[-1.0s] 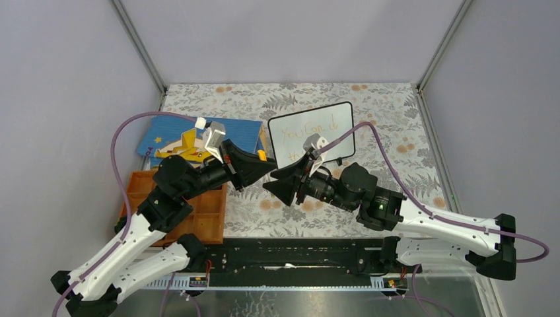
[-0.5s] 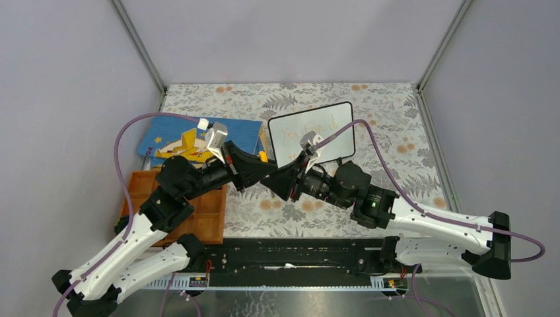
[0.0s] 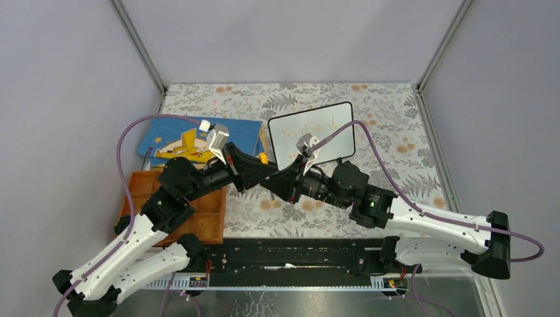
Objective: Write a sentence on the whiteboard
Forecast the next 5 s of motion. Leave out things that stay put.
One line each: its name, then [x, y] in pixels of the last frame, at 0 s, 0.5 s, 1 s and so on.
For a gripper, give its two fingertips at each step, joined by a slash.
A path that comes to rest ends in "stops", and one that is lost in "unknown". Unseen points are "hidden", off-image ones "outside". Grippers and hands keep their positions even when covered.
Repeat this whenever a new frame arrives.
white marker with orange cap: [268, 177] [280, 178] [312, 191] [337, 202] [332, 202] [328, 201] [325, 201] stops
robot's left gripper: [278, 167]/[278, 168] [264, 154]/[279, 168] [231, 131]/[257, 133] [228, 145]/[254, 148] [231, 146]/[257, 150] [233, 146]/[259, 151] [234, 147]/[260, 152] stops
robot's right gripper: [261, 181]/[263, 179] [274, 182]/[276, 180] [319, 183]/[321, 183] [334, 204]/[337, 204] [329, 206]/[332, 206] [327, 205]/[329, 205] [324, 203]/[327, 203] stops

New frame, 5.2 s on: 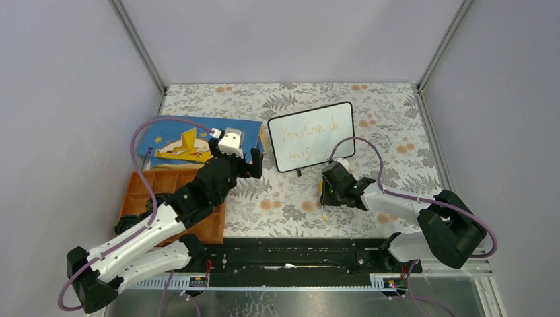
robot's left gripper: [237, 148]/[263, 155] [237, 148]/[263, 155] [238, 148]/[263, 155] [238, 148]/[263, 155] [236, 148]/[262, 154] [240, 147]/[266, 149] [239, 157]/[262, 148] [227, 132]/[255, 130] [183, 82]/[214, 81] [206, 101]/[237, 100] [210, 110]/[241, 109]
robot's right gripper: [321, 201]/[325, 201] [319, 201]/[325, 201] [315, 200]/[326, 201] [316, 201]/[328, 201] [326, 199]/[337, 199] [316, 151]/[332, 150] [314, 102]/[342, 112] [332, 86]/[364, 90] [367, 83]/[402, 91] [361, 101]/[391, 106] [355, 112]/[386, 114]

